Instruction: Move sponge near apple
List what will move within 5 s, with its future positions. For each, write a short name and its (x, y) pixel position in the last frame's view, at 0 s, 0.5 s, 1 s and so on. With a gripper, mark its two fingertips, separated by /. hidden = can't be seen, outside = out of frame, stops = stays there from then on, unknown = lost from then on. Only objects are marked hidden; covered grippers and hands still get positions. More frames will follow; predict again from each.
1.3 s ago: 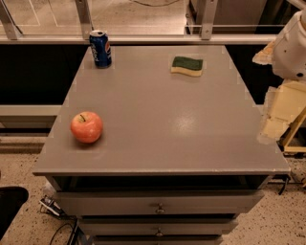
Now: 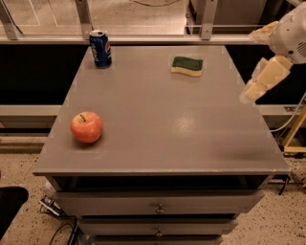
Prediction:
white gripper with yellow fingers: (244, 99)/(250, 36) (224, 87)/(235, 35) (215, 83)/(229, 37) (211, 83)/(228, 40) (206, 80)/(226, 41) (199, 77)/(221, 41) (191, 76)/(214, 43) (187, 79)/(211, 49) (184, 79)/(203, 56) (182, 76)/(196, 57) (182, 73)/(192, 59)

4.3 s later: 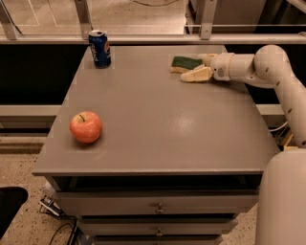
green and yellow sponge: (187, 67) (186, 67) (185, 67) (185, 67) (185, 67) (189, 67) (194, 67) (196, 77) (186, 105) (174, 129) (160, 134)
white gripper with yellow fingers: (182, 78)/(198, 56) (182, 74)/(193, 58) (182, 72)/(191, 59) (182, 72)/(191, 59) (182, 72)/(191, 59) (186, 74)/(198, 59) (191, 75)/(205, 58) (192, 87)/(207, 67) (184, 116)/(196, 93) (172, 139)/(182, 115) (159, 145)/(167, 119)

